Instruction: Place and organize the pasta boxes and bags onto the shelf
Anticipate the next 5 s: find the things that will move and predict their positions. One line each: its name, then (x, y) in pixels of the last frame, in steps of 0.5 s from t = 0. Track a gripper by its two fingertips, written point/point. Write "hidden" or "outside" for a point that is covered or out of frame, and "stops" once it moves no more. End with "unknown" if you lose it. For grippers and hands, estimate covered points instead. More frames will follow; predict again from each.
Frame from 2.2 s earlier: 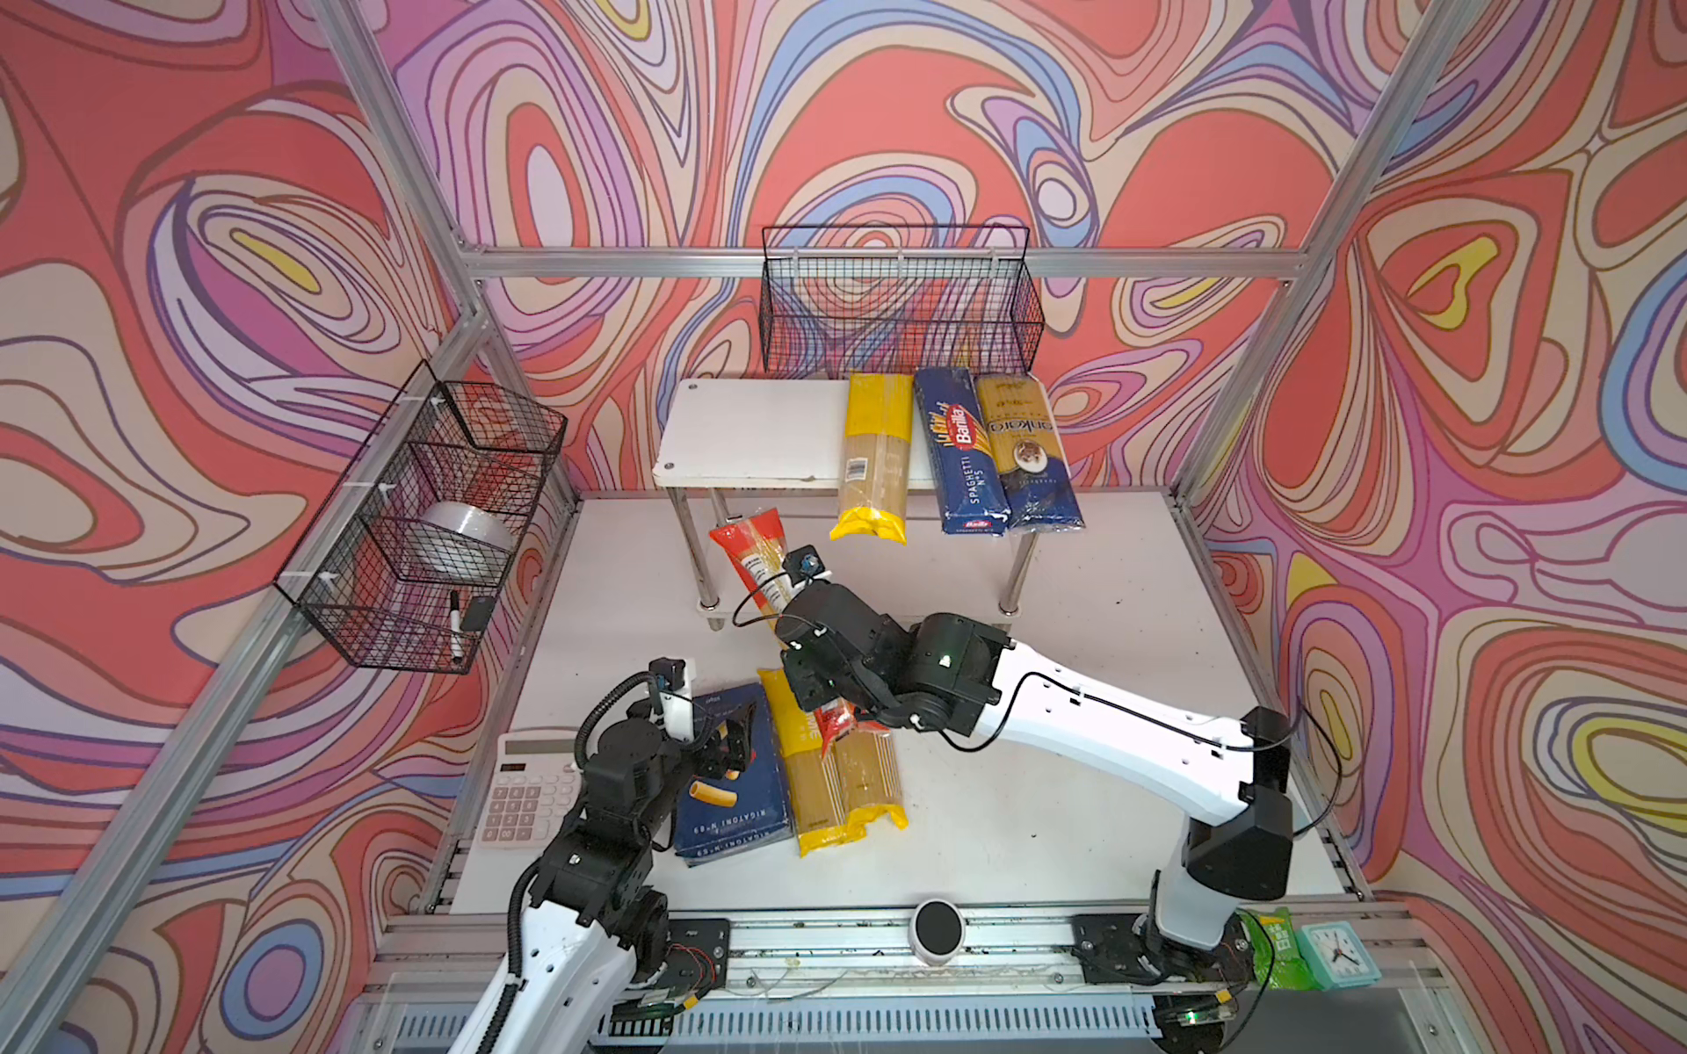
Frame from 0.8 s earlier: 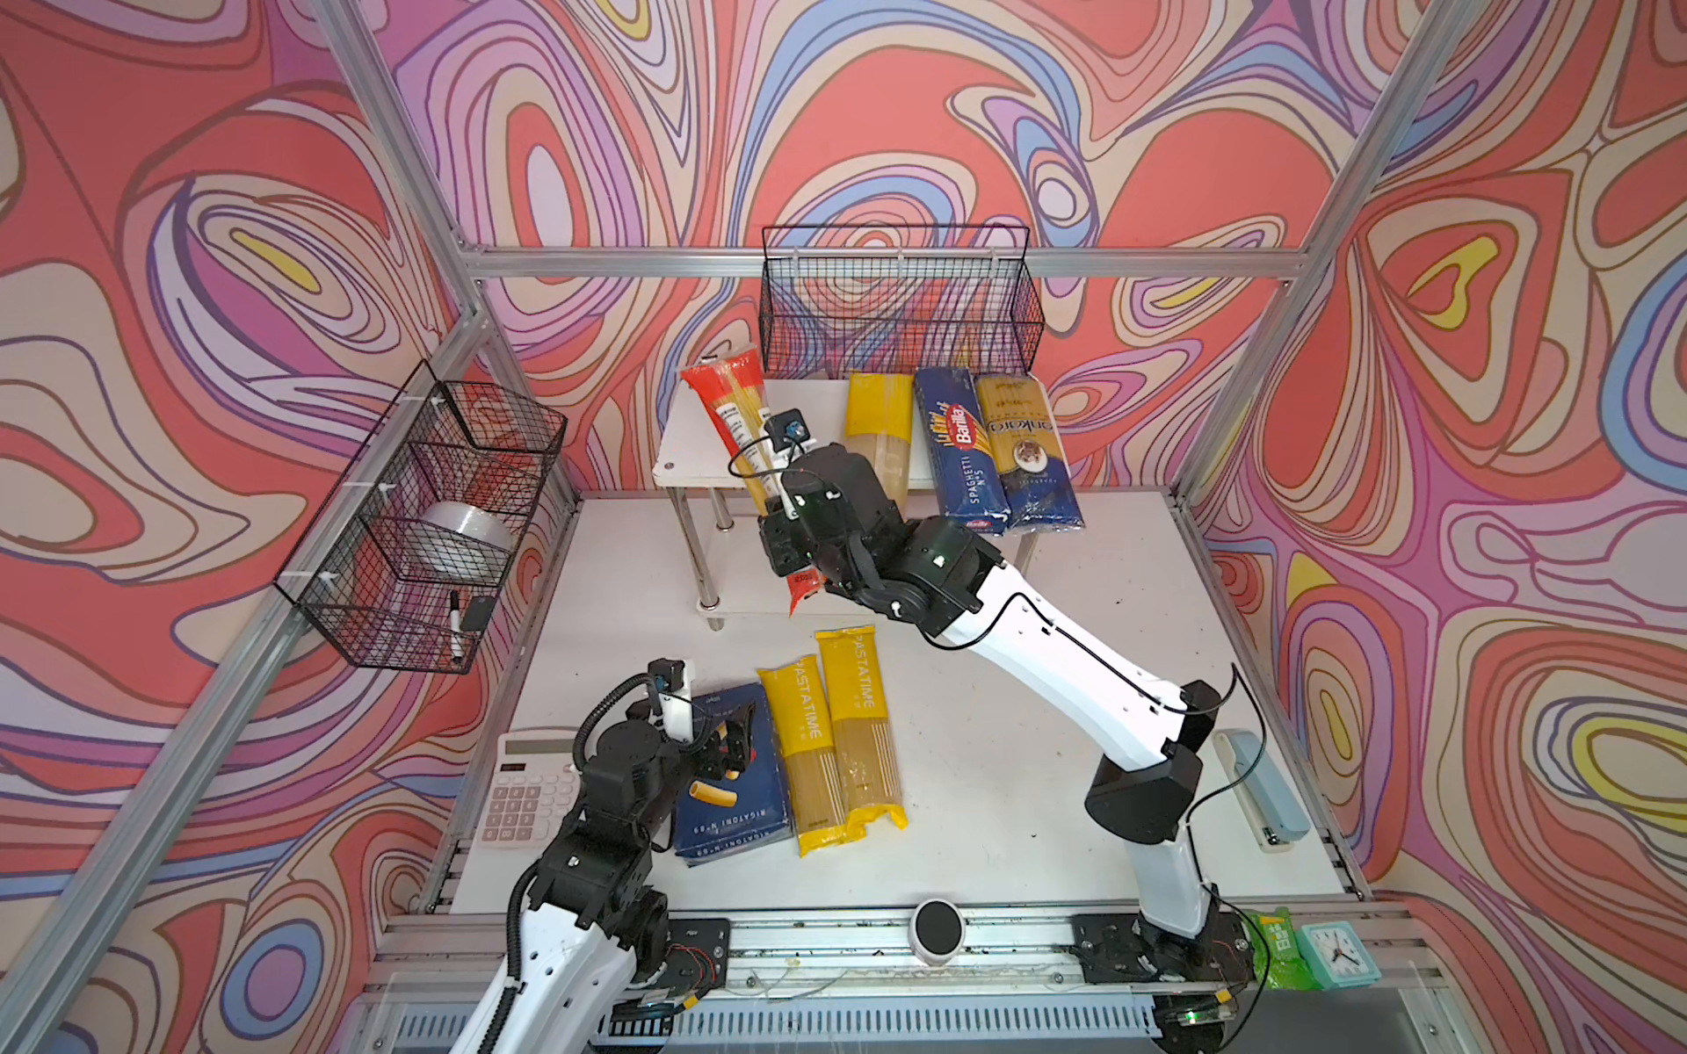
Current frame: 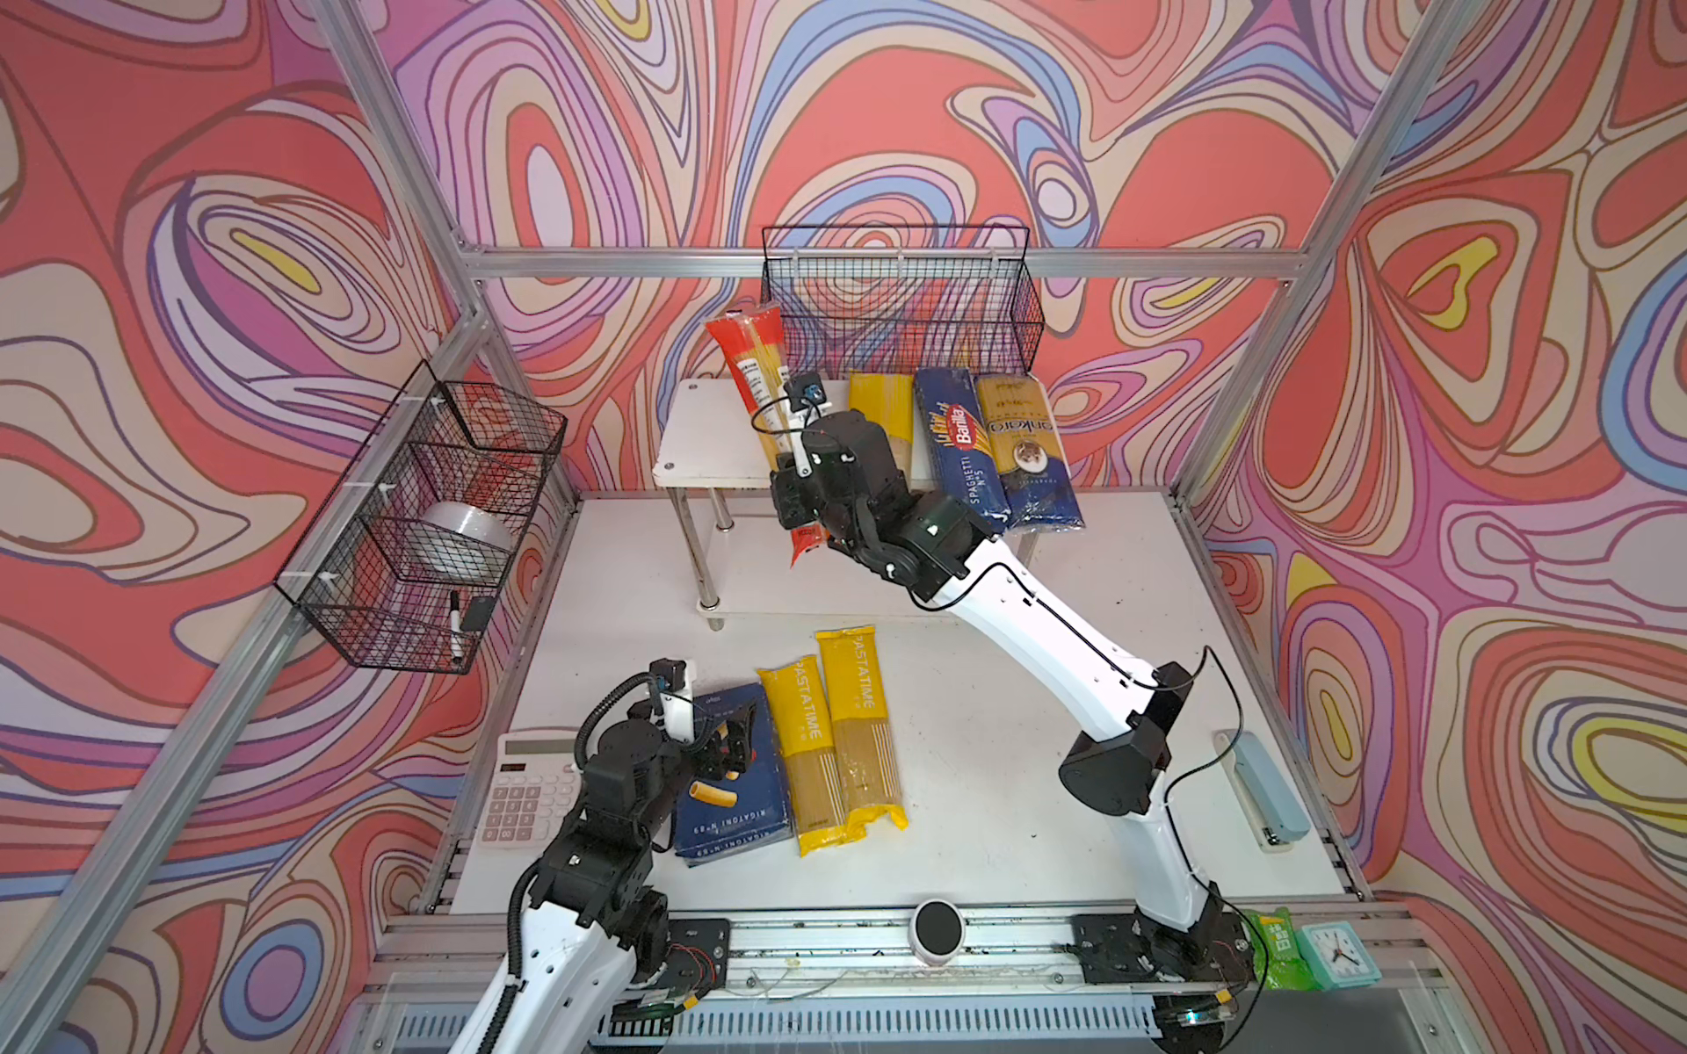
robot's left gripper: (685, 690)/(753, 701) (686, 691)/(754, 702) (686, 691)/(754, 702) (686, 691)/(754, 702) (686, 691)/(754, 702) (685, 690)/(752, 701) (685, 691)/(753, 702) (684, 690)/(752, 701) (684, 692)/(752, 703) (688, 696)/(755, 708) (734, 700)/(791, 724)
robot's right gripper: (783, 455)/(797, 451) (777, 440)/(804, 433) (776, 417)/(810, 411) (785, 498)/(795, 493) (807, 566)/(807, 566) (804, 551)/(804, 551) (797, 540)/(797, 540) (763, 529)/(763, 529) (763, 535)/(763, 535) (818, 589)/(857, 564) (882, 707)/(929, 685)

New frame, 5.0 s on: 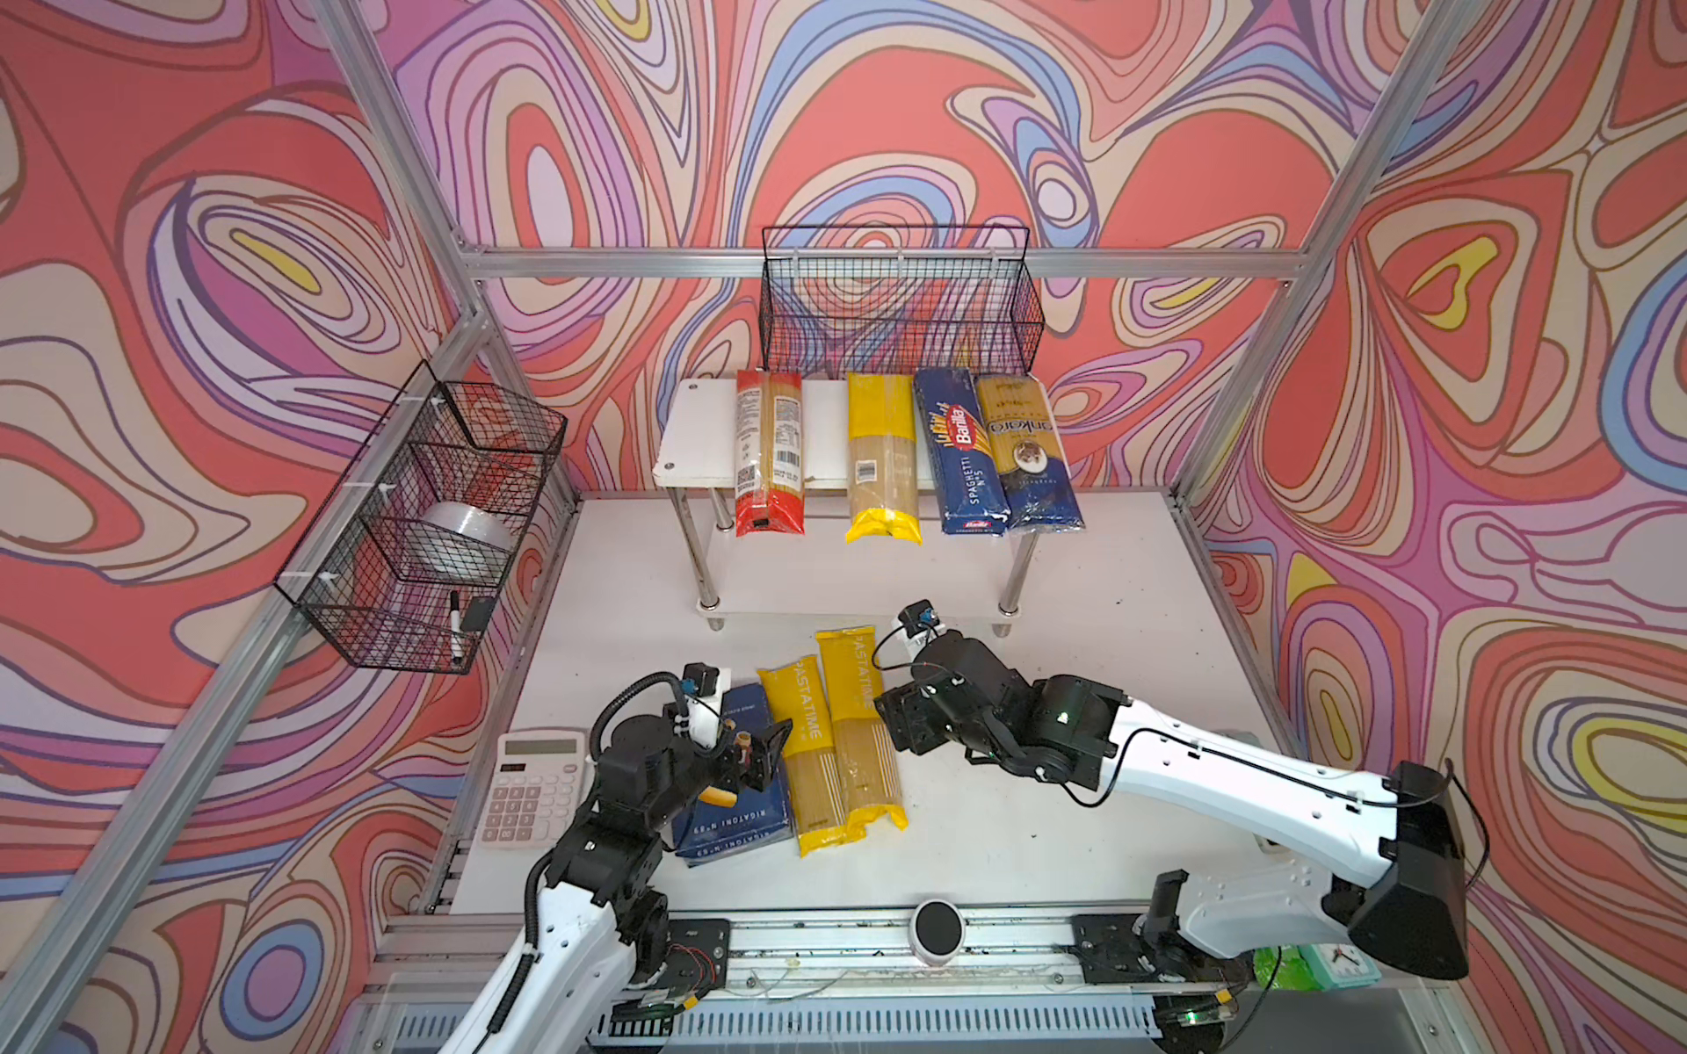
yellow spaghetti bag: (862, 725) (862, 725) (862, 725) (862, 725) (868, 723) (877, 721) (880, 719) (880, 719) (880, 717) (883, 714) (893, 711)
robot's right gripper: (877, 702)/(924, 680) (881, 744)/(933, 728) (844, 752)/(897, 735) (831, 751)/(885, 732) (837, 752)/(891, 732) (870, 755)/(926, 732) (868, 765)/(922, 735) (874, 770)/(924, 742) (880, 761)/(912, 743) (884, 751)/(902, 743) (902, 749)/(916, 744)

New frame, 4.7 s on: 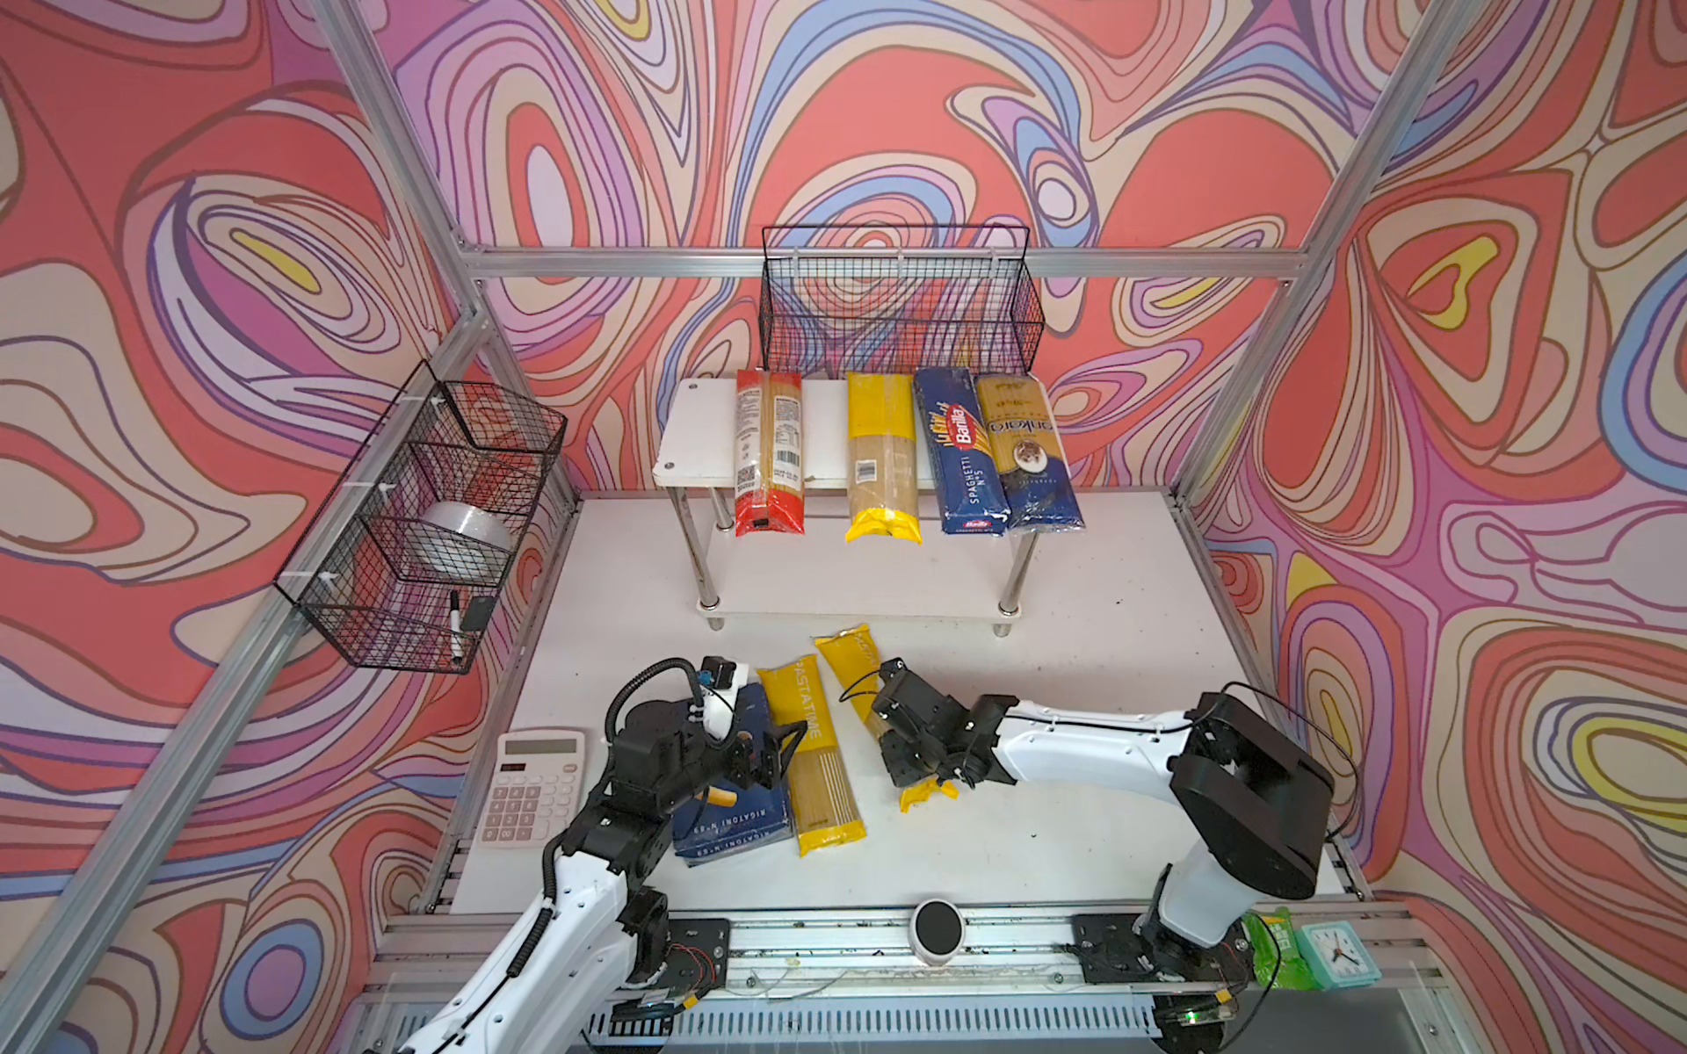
yellow spaghetti bag: (886, 714) (902, 702) (933, 669) (956, 639) (975, 609) (973, 583) (972, 572) stops
robot's right gripper: (890, 752)/(906, 745) (912, 742)/(925, 736) (935, 707)/(949, 704) (955, 673)/(970, 671) (966, 648)/(980, 647) (964, 623)/(978, 623) (963, 607)/(976, 608) (957, 590)/(983, 594) (967, 605)/(992, 610) (971, 652)/(976, 653) (950, 663)/(953, 664)

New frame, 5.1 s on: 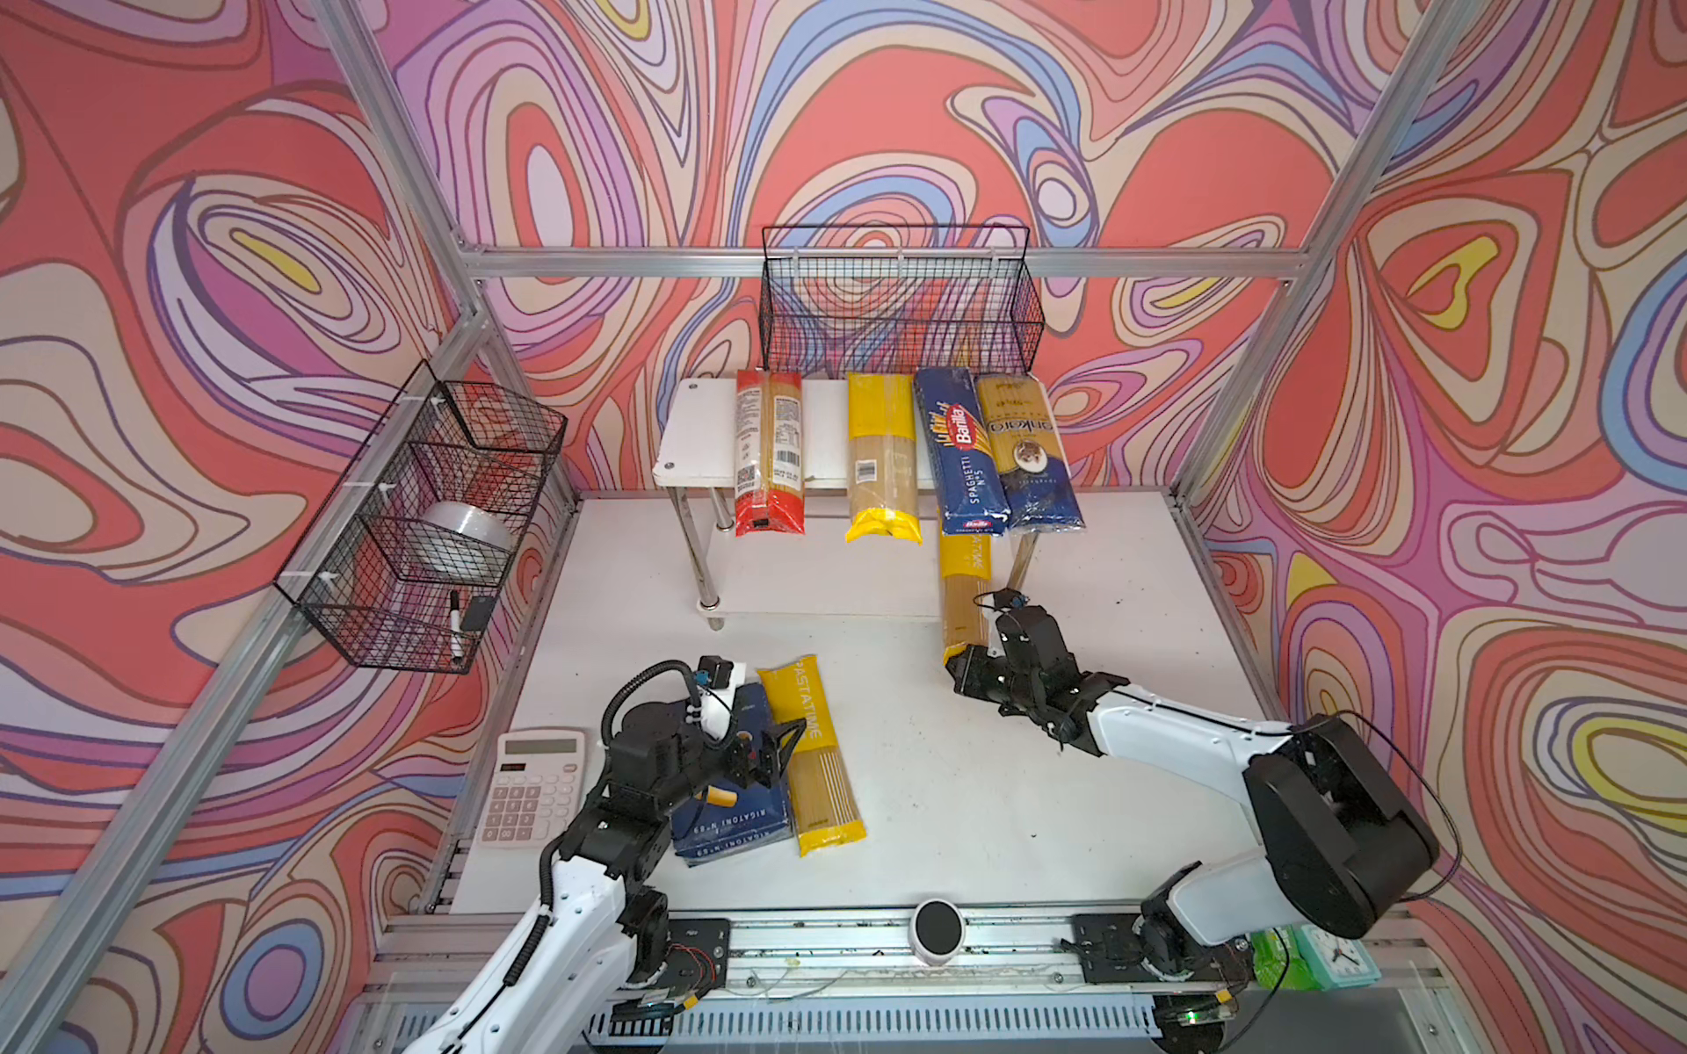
yellow spaghetti bag: (809, 754) (809, 754) (809, 754) (809, 754) (809, 754) (809, 754) (809, 754) (811, 754) (829, 743) (841, 735) (841, 735)
robot's left gripper: (750, 697)/(803, 724) (750, 697)/(803, 724) (748, 696)/(802, 722) (682, 676)/(750, 674) (674, 704)/(744, 700) stops
robot's right gripper: (948, 663)/(951, 664) (946, 648)/(950, 649) (924, 653)/(938, 653) (861, 700)/(897, 686) (812, 750)/(859, 724) (797, 764)/(845, 737) (795, 776)/(843, 747) (800, 772)/(849, 744) (830, 760)/(879, 735) (843, 761)/(892, 724) (841, 783)/(885, 742)

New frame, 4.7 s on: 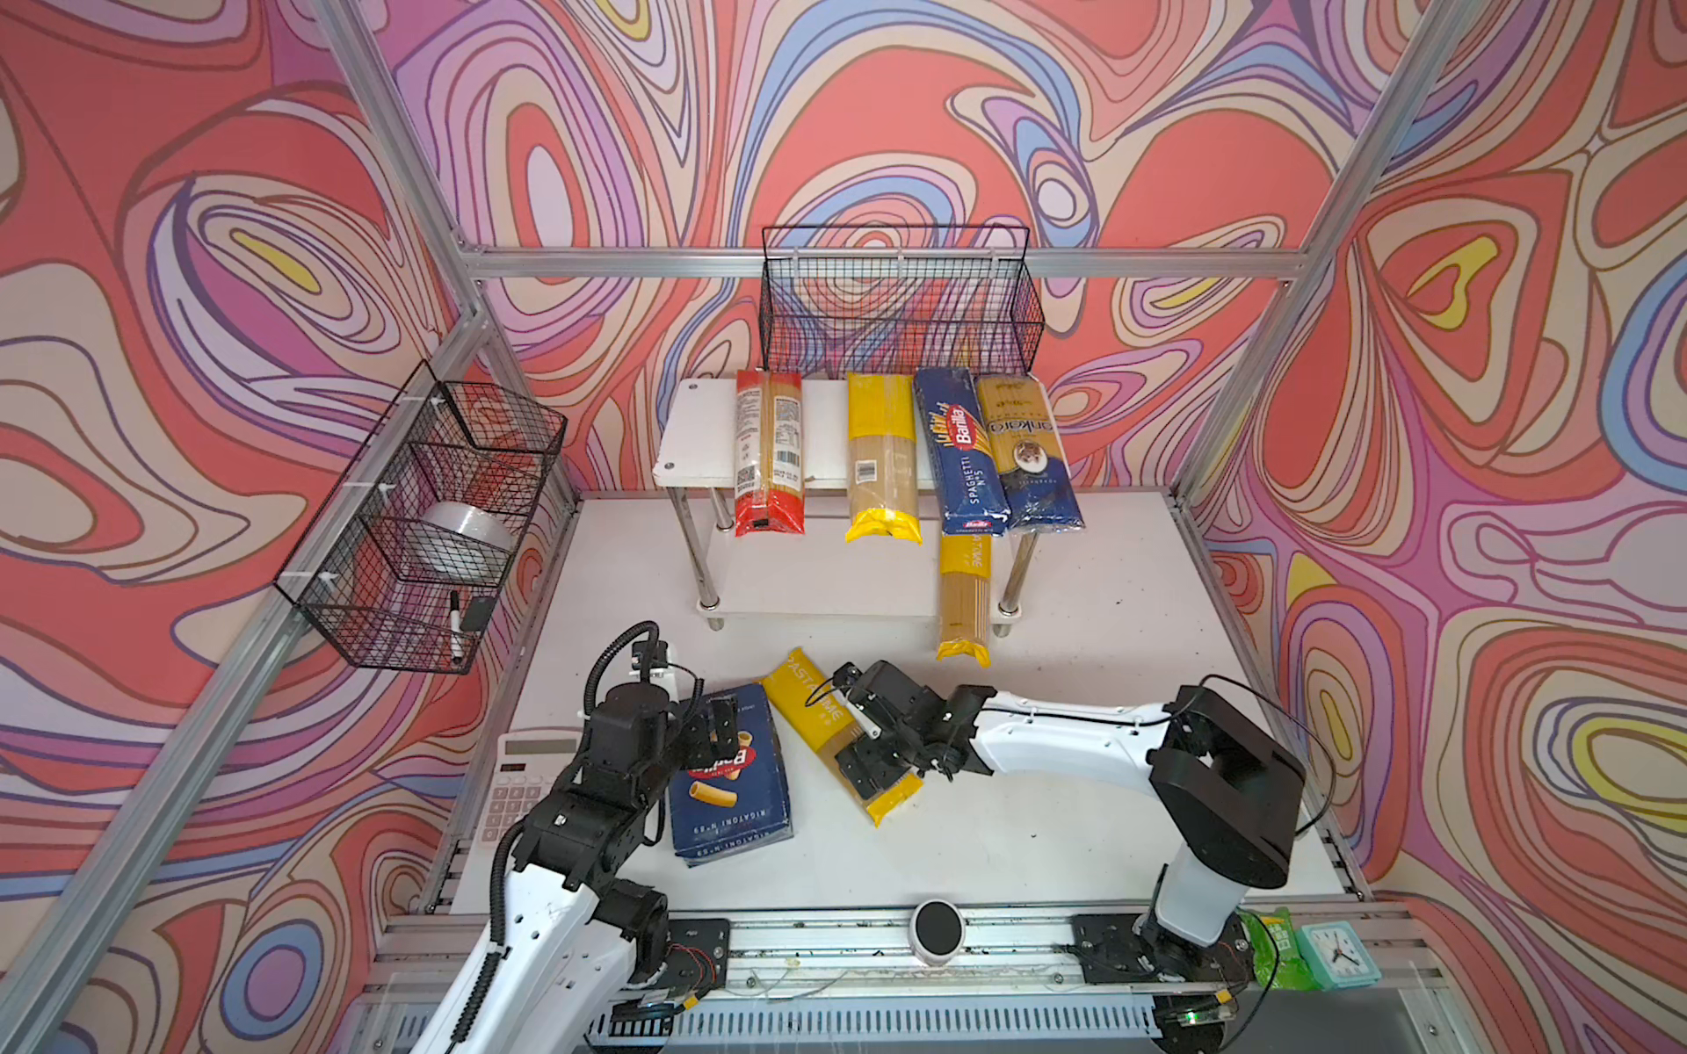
robot's left gripper: (663, 705)/(734, 700) (665, 705)/(736, 700) (665, 706)/(736, 701) (665, 706)/(736, 701) (668, 706)/(738, 702) (707, 705)/(770, 713) stops
robot's right gripper: (843, 771)/(889, 730) (837, 782)/(881, 740) (837, 773)/(872, 740) (841, 763)/(863, 747) (843, 766)/(862, 755) (843, 754)/(861, 746) (861, 721)/(878, 716) (871, 682)/(871, 682) (843, 750)/(895, 715) (854, 780)/(900, 739) (852, 778)/(896, 740)

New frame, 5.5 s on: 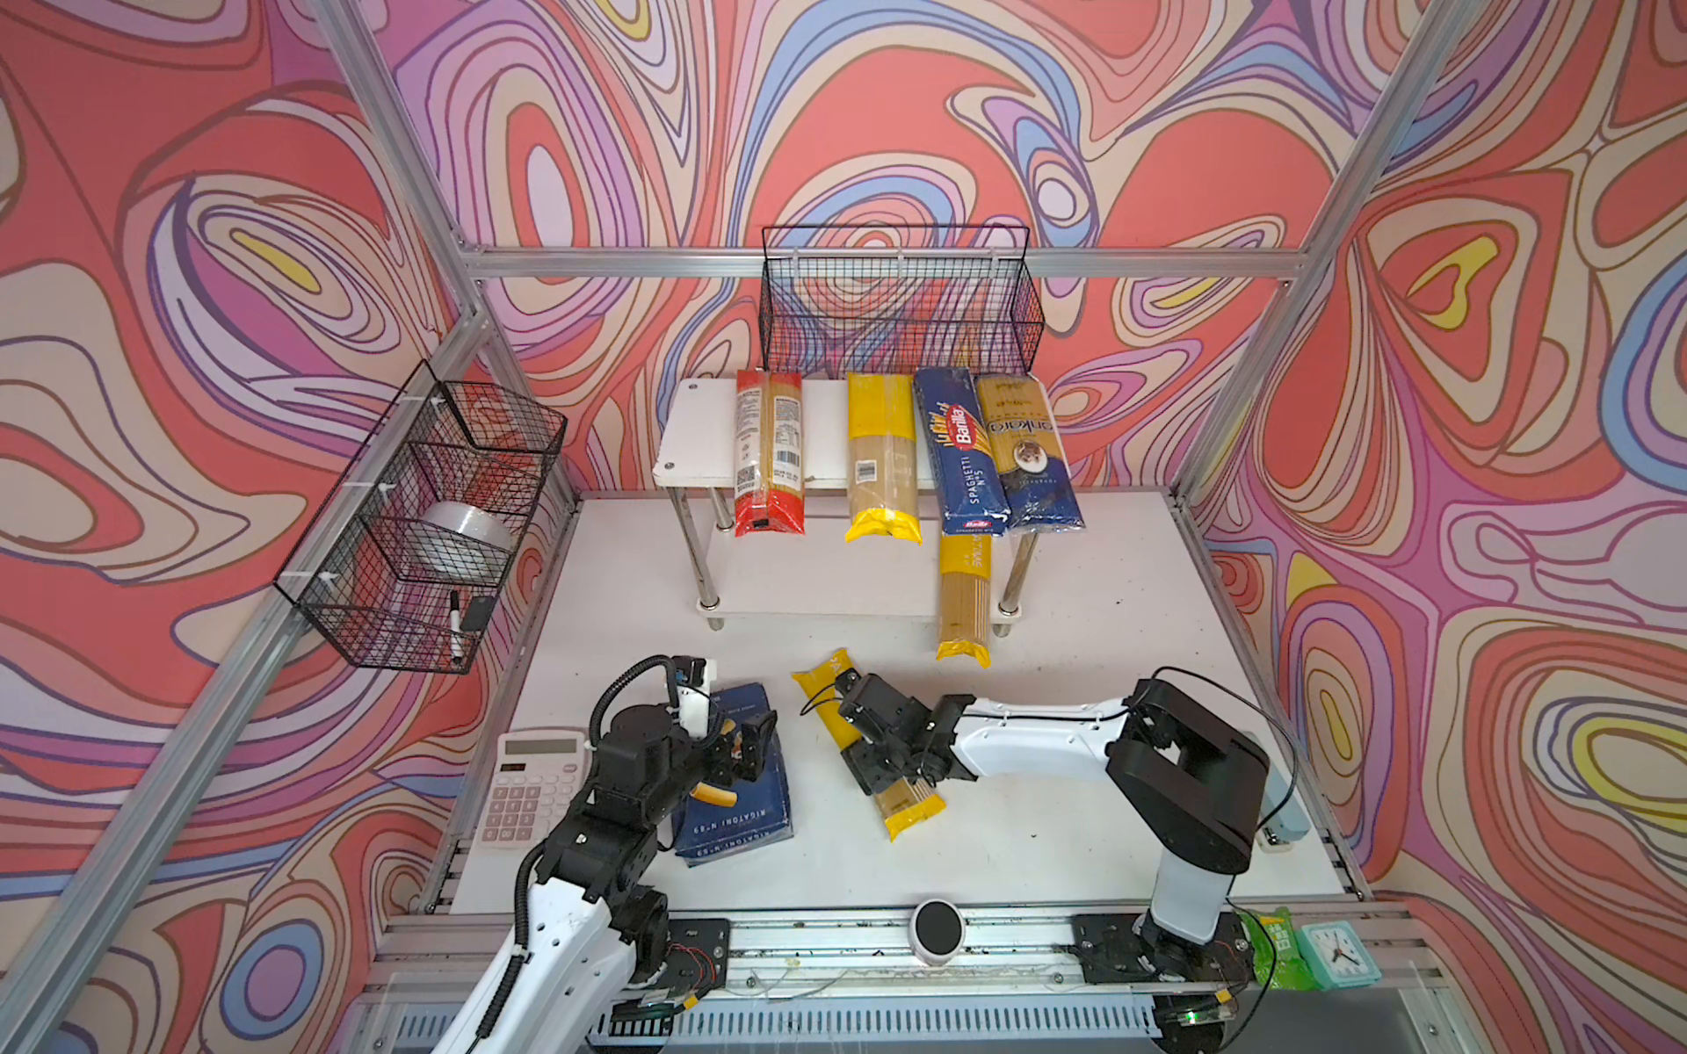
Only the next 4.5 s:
yellow spaghetti bag: (870, 743) (865, 741) (867, 735) (878, 704) (885, 657) (893, 624) (898, 600) (904, 583) (909, 567) (911, 571)
robot's right gripper: (852, 767)/(887, 740) (854, 754)/(869, 744) (856, 752)/(871, 746) (866, 713)/(882, 708) (871, 663)/(888, 661) (880, 638)/(896, 637) (885, 612)/(900, 612) (895, 598)/(910, 599) (897, 586)/(912, 588) (896, 587)/(923, 591)

